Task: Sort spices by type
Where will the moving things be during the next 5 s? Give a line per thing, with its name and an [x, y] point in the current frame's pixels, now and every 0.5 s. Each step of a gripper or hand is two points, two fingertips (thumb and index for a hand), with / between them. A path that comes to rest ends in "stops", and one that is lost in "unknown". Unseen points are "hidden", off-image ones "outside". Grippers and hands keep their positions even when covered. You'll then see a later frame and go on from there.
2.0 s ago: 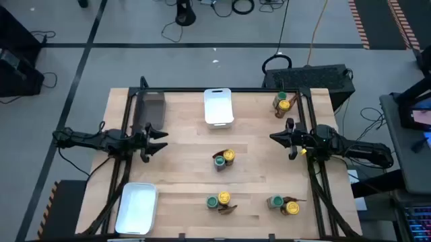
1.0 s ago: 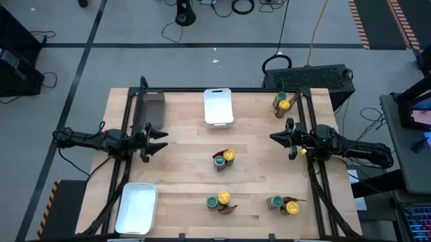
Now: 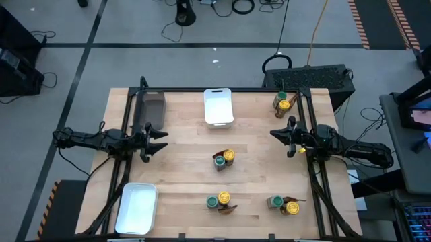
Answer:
hand on the left: outside outside [65, 11]/[67, 17] [86, 28]/[87, 34] [122, 57]/[119, 62] [132, 67]/[129, 73] [138, 36]/[140, 40] [129, 6]/[129, 10] outside outside outside
robot's left gripper: [169, 135]/[168, 145] [168, 133]/[168, 142] [164, 132]/[161, 142] [173, 129]/[171, 141] [192, 127]/[190, 142] [217, 131]/[218, 144] [222, 141]/[224, 153] [222, 145]/[225, 156] [220, 143]/[222, 154] [217, 140]/[220, 151] [219, 145]/[222, 155]
robot's right gripper: [270, 131]/[270, 131] [277, 122]/[277, 122] [266, 107]/[266, 107] [241, 112]/[241, 112] [237, 136]/[237, 136] [239, 147]/[239, 145] stops

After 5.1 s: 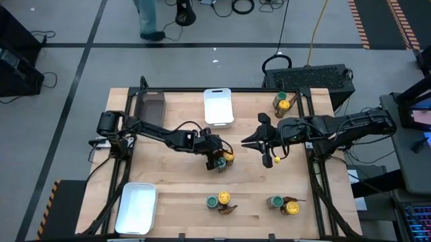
orange-brown spice packet: [222, 153] [220, 148] [198, 126] [169, 112] [154, 106] [148, 106] [147, 106] hidden hidden [146, 106] hidden
hand on the left: outside outside outside outside outside outside outside outside [118, 18]/[117, 24] [129, 22]/[127, 28] [136, 25]/[133, 30]
robot's left gripper: [219, 146]/[221, 154] [219, 148]/[219, 148] [196, 124]/[196, 124] [158, 102]/[158, 102] [150, 105]/[150, 105] [148, 103]/[148, 103] [143, 101]/[144, 101] [146, 104]/[147, 104] [143, 104]/[148, 104] [140, 101]/[149, 100] [142, 90]/[151, 91]
robot's right gripper: [241, 145]/[241, 143] [241, 143]/[241, 141] [241, 140]/[241, 138] [241, 139]/[241, 137] stops

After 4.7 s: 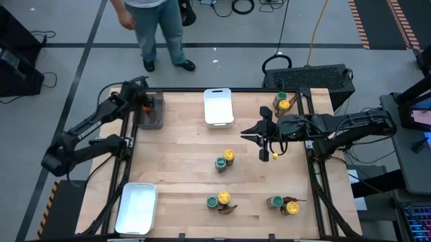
hand on the left: [134, 24]/[132, 29] [137, 26]/[134, 31] [133, 32]/[130, 37] [119, 37]/[116, 42] [128, 46]/[125, 51] [140, 52]/[137, 57] [140, 26]/[137, 31] [140, 1]/[138, 4] outside outside outside
robot's left gripper: [138, 96]/[147, 96] [151, 92]/[158, 95] [181, 110]/[184, 117] [200, 137]/[201, 148] [204, 173]/[202, 185] [208, 192]/[207, 204] [224, 207]/[223, 220] [231, 206]/[231, 218] [228, 207]/[228, 219] [226, 204]/[226, 216] [225, 205]/[226, 217]
robot's right gripper: [241, 136]/[241, 134] [241, 136]/[241, 134] [241, 136]/[241, 134] [241, 136]/[241, 134] [241, 137]/[242, 135] [242, 145]/[242, 143] [256, 185]/[255, 183] [259, 197]/[258, 195] [251, 204]/[251, 202] stops

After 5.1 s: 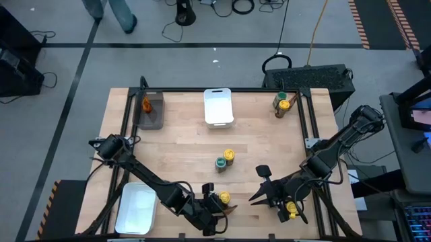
brown spice packet: [228, 210] [228, 210] [228, 210] [228, 210] [229, 210] [230, 206] [222, 177] [186, 137] [157, 112] [151, 109] [158, 106]
robot's left gripper: [226, 204]/[226, 216] [227, 204]/[227, 215] [225, 203]/[225, 214] [224, 205]/[224, 213] [224, 209]/[224, 210] [227, 208]/[227, 208] [219, 173]/[219, 173] [182, 137]/[182, 137] [144, 107]/[144, 107] [149, 109]/[149, 109] [154, 100]/[154, 100]
robot's right gripper: [251, 204]/[250, 202] [250, 203]/[249, 201] [250, 202]/[249, 199] [249, 202]/[249, 199] [250, 202]/[249, 199] [250, 202]/[249, 199] [252, 203]/[251, 201] [258, 200]/[257, 198] [235, 161]/[235, 159] [228, 142]/[228, 140] [235, 137]/[235, 134]

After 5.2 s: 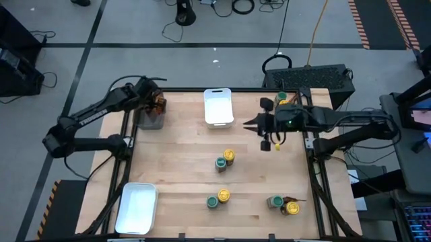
brown spice packet: [160, 104] [160, 104] [160, 106] [155, 101] [155, 101] [155, 98] [157, 93] [162, 100] [160, 104] [158, 107] [159, 107]
robot's left gripper: [153, 101]/[153, 101] [152, 99]/[152, 99] [149, 99]/[149, 99] [148, 96]/[148, 96] [148, 96]/[148, 96] [149, 89]/[149, 89] [152, 85]/[152, 85] [156, 96]/[156, 96] stops
robot's right gripper: [244, 126]/[244, 124] [243, 118]/[243, 116] [239, 118]/[239, 116] [236, 117]/[236, 115] [236, 118]/[236, 116] [237, 120]/[238, 118] [237, 120]/[238, 118] [239, 121]/[239, 119] [238, 122]/[238, 120] [238, 127]/[238, 124] [239, 128]/[239, 126]

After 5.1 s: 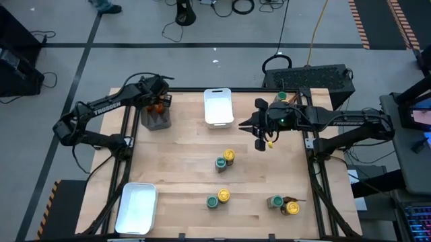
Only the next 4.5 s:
orange-brown spice packet: [149, 106] [149, 106] [149, 106] [149, 106] [149, 106] [149, 105] [149, 104] [148, 101] [147, 97] [147, 97]
brown spice packet: [159, 108] [159, 108] [158, 108] [158, 109] [158, 109] [157, 107] [157, 104] [156, 101] stops
robot's left gripper: [155, 96]/[156, 96] [154, 92]/[160, 94] [157, 96]/[163, 98] [158, 100]/[164, 102] [167, 101]/[172, 103] [168, 125]/[171, 130] [158, 129]/[158, 130] [150, 123]/[150, 123] [149, 120]/[149, 120] [185, 116]/[185, 116]
robot's right gripper: [239, 128]/[239, 126] [239, 128]/[239, 126] [238, 127]/[238, 125] [239, 128]/[239, 125] [239, 127]/[239, 125] [238, 123]/[238, 121] [238, 123]/[238, 121] [238, 123]/[238, 121] [239, 124]/[239, 122] [244, 115]/[244, 113]

